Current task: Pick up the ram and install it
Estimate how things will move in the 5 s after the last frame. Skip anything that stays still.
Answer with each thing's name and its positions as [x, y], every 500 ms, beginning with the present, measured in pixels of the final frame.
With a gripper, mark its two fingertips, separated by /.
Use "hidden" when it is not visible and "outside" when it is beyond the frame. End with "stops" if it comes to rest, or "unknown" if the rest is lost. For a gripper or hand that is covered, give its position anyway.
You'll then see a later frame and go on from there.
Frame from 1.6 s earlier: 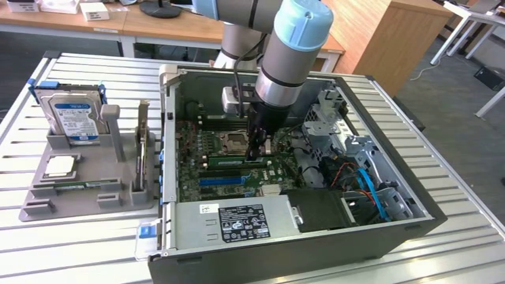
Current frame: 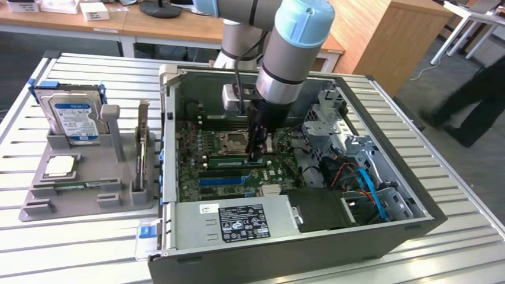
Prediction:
black robot gripper: [252, 163]/[249, 153] [253, 159]/[251, 149] [255, 155]/[252, 146] [255, 154]/[252, 145] [255, 154]/[252, 144] stops

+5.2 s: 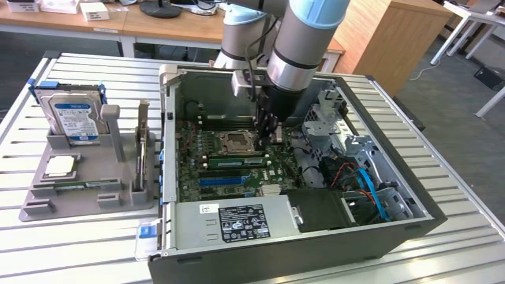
black robot gripper: [260, 151]/[259, 148] [266, 150]/[265, 147] [269, 150]/[269, 147] [270, 150]/[269, 147] [270, 151]/[270, 148] [270, 153]/[269, 149] stops

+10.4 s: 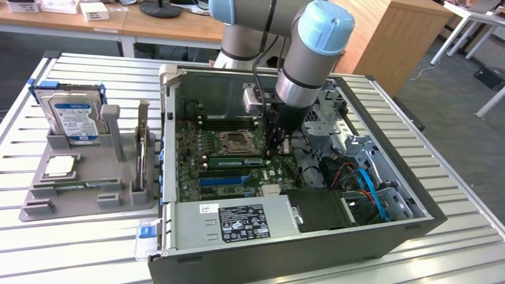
black robot gripper: [266, 161]/[265, 158] [266, 159]/[266, 156] [268, 157]/[267, 154] [268, 156]/[267, 153] [266, 156]/[265, 153] [259, 156]/[259, 153] [251, 156]/[250, 153] [243, 156]/[242, 153] [239, 156]/[239, 153] [235, 156]/[235, 153] [231, 156]/[231, 153]

